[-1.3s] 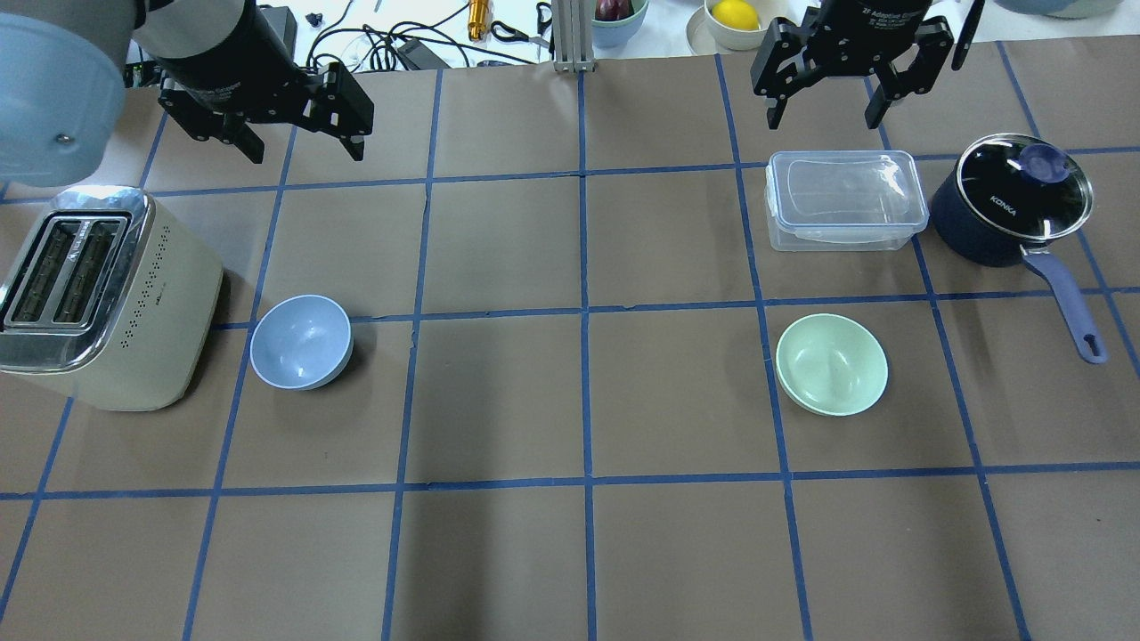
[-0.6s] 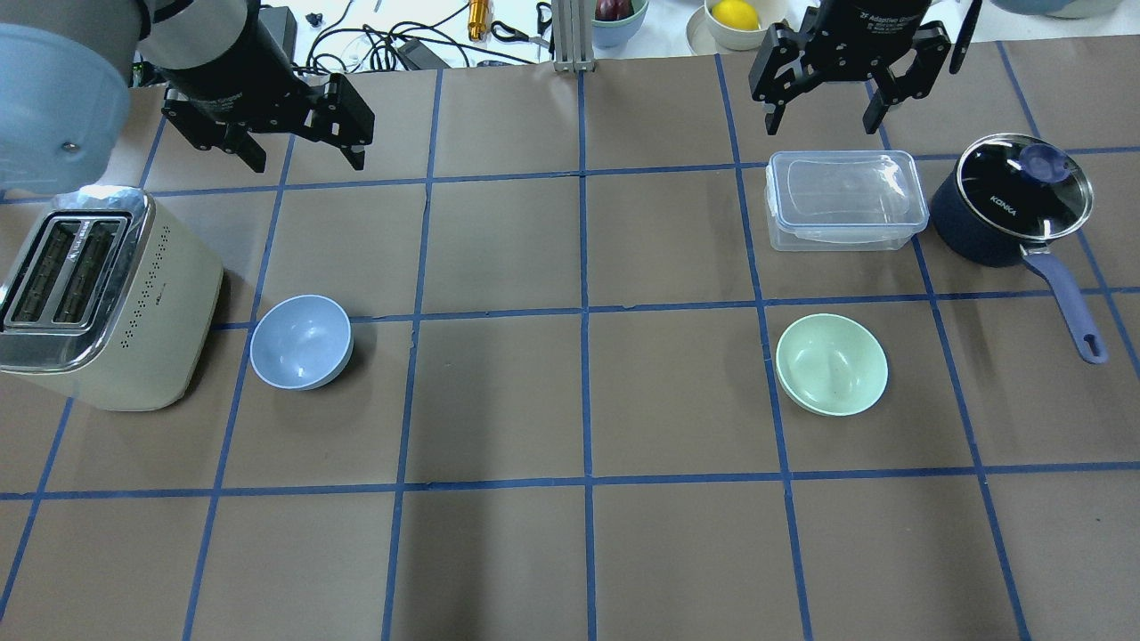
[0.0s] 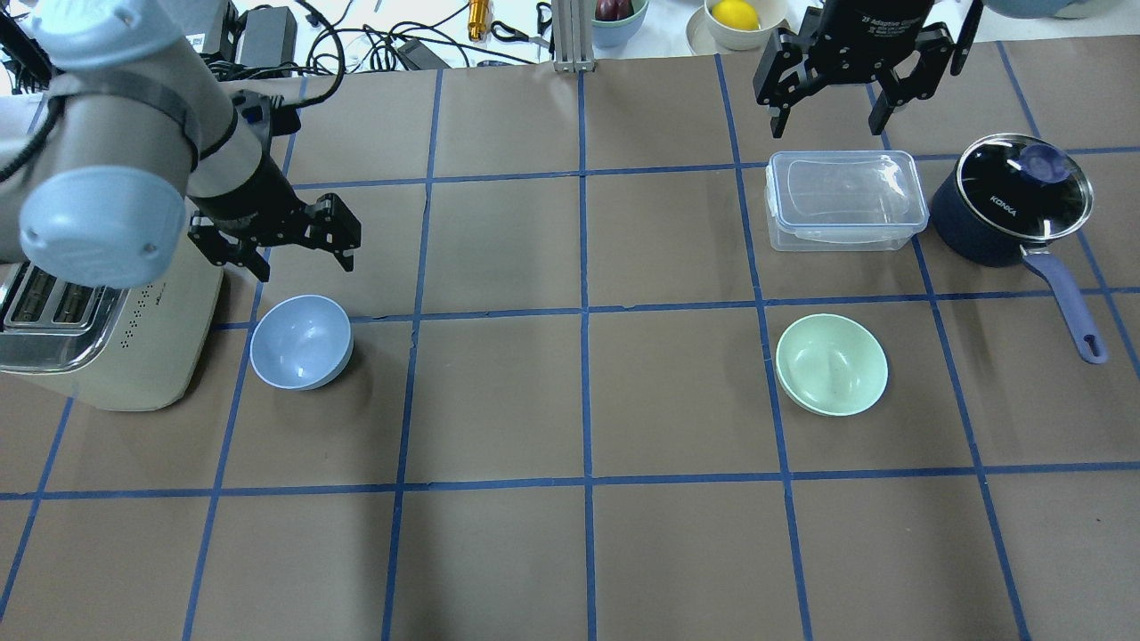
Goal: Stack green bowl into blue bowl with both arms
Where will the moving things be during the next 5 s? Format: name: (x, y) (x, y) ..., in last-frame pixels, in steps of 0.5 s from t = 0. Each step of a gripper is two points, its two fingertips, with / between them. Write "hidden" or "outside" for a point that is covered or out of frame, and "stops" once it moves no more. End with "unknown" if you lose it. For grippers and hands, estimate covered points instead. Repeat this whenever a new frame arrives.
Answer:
blue bowl: (301, 342) (301, 342) (302, 341) (316, 322) (406, 296) (513, 274) (563, 274) (580, 280) stops
green bowl: (832, 365) (832, 365) (832, 365) (832, 365) (832, 365) (832, 365) (830, 348) (819, 311) (714, 244) (606, 253) (577, 267)
robot's left gripper: (272, 272)/(348, 262) (310, 342)/(376, 334) (320, 354)/(372, 351) (360, 321)/(367, 321) (456, 285)/(459, 284) (575, 245)/(578, 244) (605, 258)/(608, 257) (573, 251)/(609, 235) (430, 210)/(497, 191) (312, 192)/(391, 183) (267, 184)/(355, 179)
robot's right gripper: (778, 133)/(869, 131) (783, 183)/(868, 177) (832, 220)/(910, 213) (868, 286)/(941, 279) (844, 362)/(912, 355) (853, 378)/(901, 373) (880, 371)/(884, 370) (867, 315)/(871, 315) (765, 254)/(769, 254) (640, 258)/(643, 259) (625, 275)/(628, 276)

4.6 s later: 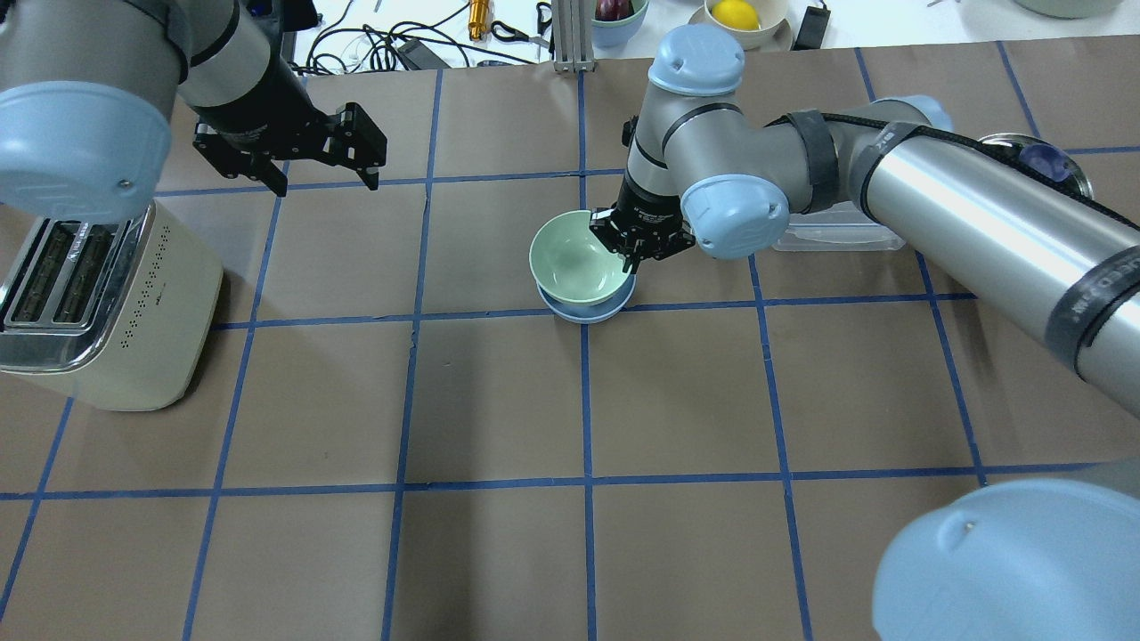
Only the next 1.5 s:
robot's left gripper: (292, 189)/(375, 182) (260, 182)/(349, 176) (229, 178)/(322, 174) (228, 178)/(321, 174)
robot's right gripper: (629, 266)/(633, 267) (625, 275)/(630, 276) (632, 237)/(686, 245) (714, 188)/(796, 192)

